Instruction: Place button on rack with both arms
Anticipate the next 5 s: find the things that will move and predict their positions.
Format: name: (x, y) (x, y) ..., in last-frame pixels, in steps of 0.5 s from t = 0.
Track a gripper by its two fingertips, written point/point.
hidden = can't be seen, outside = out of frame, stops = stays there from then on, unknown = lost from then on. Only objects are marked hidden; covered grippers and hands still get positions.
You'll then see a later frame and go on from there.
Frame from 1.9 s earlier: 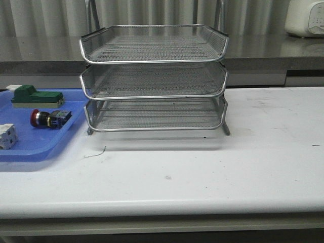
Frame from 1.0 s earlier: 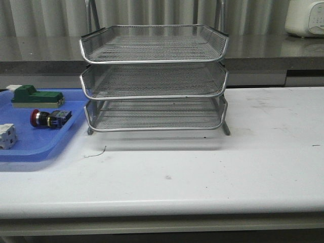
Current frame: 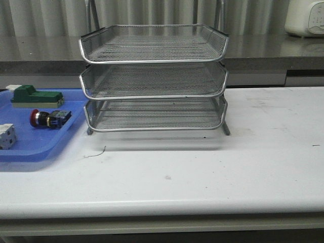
silver wire mesh tray: (154, 80) (154, 80) (154, 80) (154, 80) (154, 80) (154, 80) (154, 80) (153, 79) (152, 86) (150, 100) (149, 103)
robot's right gripper: outside outside outside outside (294, 76)/outside (224, 69)/(240, 91) (214, 79)/(224, 95) (212, 85)/(215, 90) (214, 101)/(217, 106) (226, 132)/(229, 138) (232, 117)/(248, 142)

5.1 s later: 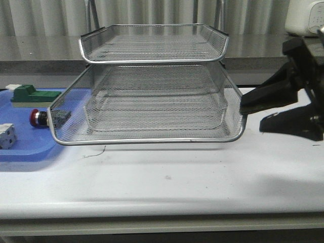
robot's left gripper: outside outside outside outside outside outside outside outside (8, 97)/(25, 108) (34, 117)/(50, 128) (46, 118)/(60, 130)
robot's right gripper: (249, 101)/(262, 123) (309, 35)/(309, 35) outside outside stops

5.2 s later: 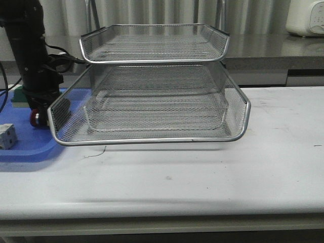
red push button switch: (51, 118) (39, 105) (27, 92) (20, 84) hidden (99, 34) (133, 79) (146, 101) stops
robot's left gripper: (46, 118)/(60, 130) (51, 119)/(59, 125) (42, 119)/(49, 124) (5, 61)/(17, 64) outside/(2, 19) (107, 34)/(121, 36) (154, 90)/(167, 96) (152, 100)/(169, 109) (148, 75)/(168, 83) (139, 16)/(144, 17) outside

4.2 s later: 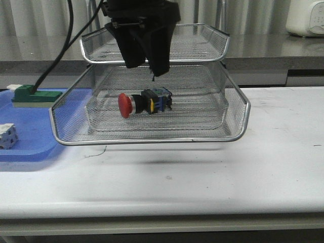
red push button switch: (145, 103) (145, 103) (145, 103) (145, 103) (145, 103) (145, 103) (145, 103) (145, 103) (146, 99) (149, 84) (150, 77)
silver wire mesh tray: (149, 103) (149, 103) (149, 103) (149, 103) (149, 103) (149, 103) (149, 103) (149, 103) (150, 100) (152, 87) (153, 81)
robot's left gripper: (147, 62)/(165, 69) outside outside outside stops
robot's right gripper: outside outside outside outside outside outside (316, 42)/(316, 42) (128, 158)/(128, 157) (127, 161)/(127, 161) (140, 122)/(140, 122) (144, 116)/(144, 116)

